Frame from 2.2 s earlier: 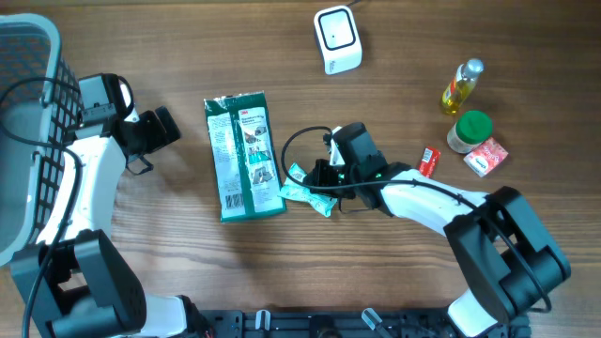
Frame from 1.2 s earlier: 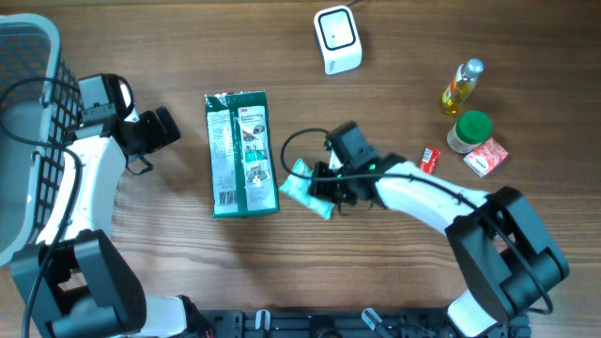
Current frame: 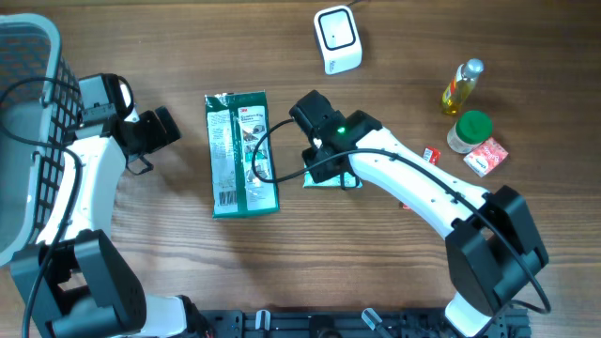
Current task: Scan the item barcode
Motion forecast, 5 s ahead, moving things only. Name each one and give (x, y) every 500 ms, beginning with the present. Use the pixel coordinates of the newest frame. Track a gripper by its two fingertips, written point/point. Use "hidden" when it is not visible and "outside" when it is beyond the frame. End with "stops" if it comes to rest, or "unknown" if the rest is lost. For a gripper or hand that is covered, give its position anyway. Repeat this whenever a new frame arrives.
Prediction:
robot's right gripper: (321, 166)/(334, 160) (316, 177)/(343, 161) (347, 150)/(382, 146) (347, 158)/(366, 161) (352, 160)/(354, 160) (355, 152)/(355, 152) (355, 153)/(355, 153) (355, 154)/(356, 154) (355, 153)/(355, 152) (367, 88)/(367, 88) outside

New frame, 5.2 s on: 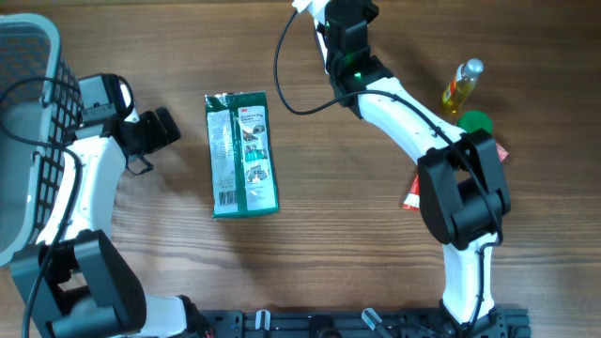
light teal wipes packet: hidden hidden hidden (341, 62) (386, 146) (393, 164) (394, 167) (445, 181) (458, 185) stops
red stick sachet: (422, 178) (422, 178) (422, 178) (422, 178) (422, 178) (429, 185) (431, 187) (453, 211) (458, 217) stops
robot's right gripper: outside (325, 28)/(325, 27) (350, 28)/(355, 24) (336, 82)/(375, 71) (370, 151)/(404, 141) (345, 139)/(385, 128) (319, 154)/(324, 154) (395, 179)/(406, 180) (252, 172)/(269, 163) (234, 197)/(256, 183) (232, 198)/(258, 182)

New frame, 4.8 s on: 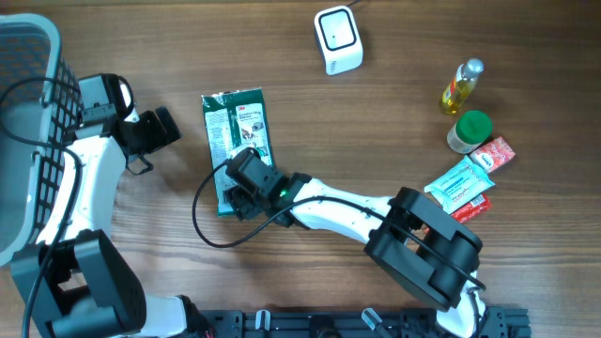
green 3M gloves bag: (239, 151) (239, 151) (240, 151) (241, 151) (300, 183) (300, 183) (285, 177) (277, 174) (280, 172) (277, 156) (261, 125)
robot's right gripper: (233, 198)/(257, 182) (232, 198)/(258, 182) (230, 199)/(258, 181) (220, 141)/(244, 127) (284, 195)/(309, 187) (301, 187)/(331, 190) (284, 197)/(310, 199) (271, 173)/(308, 159) (274, 194)/(313, 178) (294, 155)/(295, 154) (285, 148)/(286, 147)

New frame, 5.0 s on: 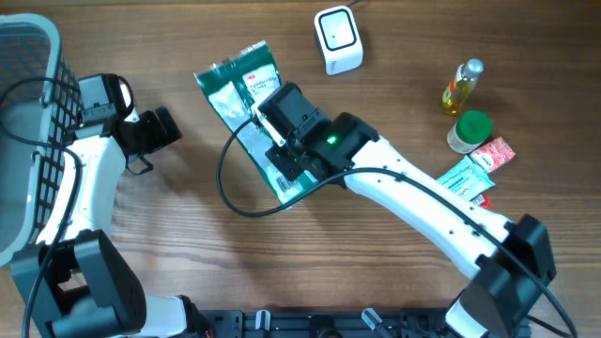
green 3M gloves bag: (261, 125) (270, 133) (279, 134) (275, 130) (259, 130) (242, 107) (236, 99) (251, 72) (235, 35) (279, 18) (329, 12)
robot's left gripper: (133, 149)/(173, 128) (133, 149)/(173, 128) (134, 149)/(173, 128) (223, 130)/(243, 108) (259, 120)/(259, 120) (242, 90)/(242, 90) (232, 86)/(232, 86) (169, 72)/(175, 57) (162, 72)/(169, 55) stops
robot's right gripper: (285, 148)/(286, 147) (285, 153)/(287, 152) (293, 154)/(294, 153) (291, 149)/(292, 148) (267, 144)/(285, 135) (272, 140)/(276, 130) (246, 141)/(246, 134) (273, 129)/(274, 128) (272, 57)/(272, 56) outside (326, 18)/(326, 17)

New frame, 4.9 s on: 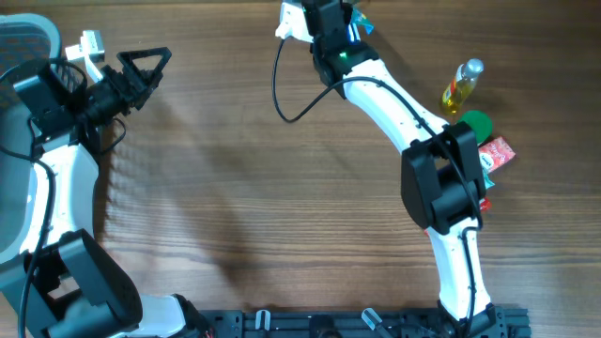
green 3M gloves bag: (333, 9) (312, 21) hidden (311, 142) (299, 156) stops
robot's right gripper: (329, 11)/(329, 10) (326, 40)/(326, 40) (330, 53)/(331, 53) (304, 175)/(330, 164) (302, 152)/(340, 141) (297, 141)/(335, 129) (411, 120)/(477, 85) (487, 202)/(585, 190) (416, 181)/(469, 166) stops

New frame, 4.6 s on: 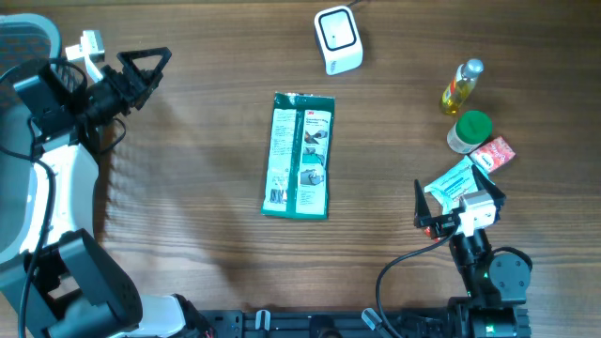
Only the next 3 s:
robot's left gripper: (161, 72)/(169, 55) (161, 72)/(169, 55) (165, 108)/(226, 158) (136, 192)/(212, 223) (119, 164)/(181, 173) (148, 180)/(197, 175) (151, 179)/(203, 178)

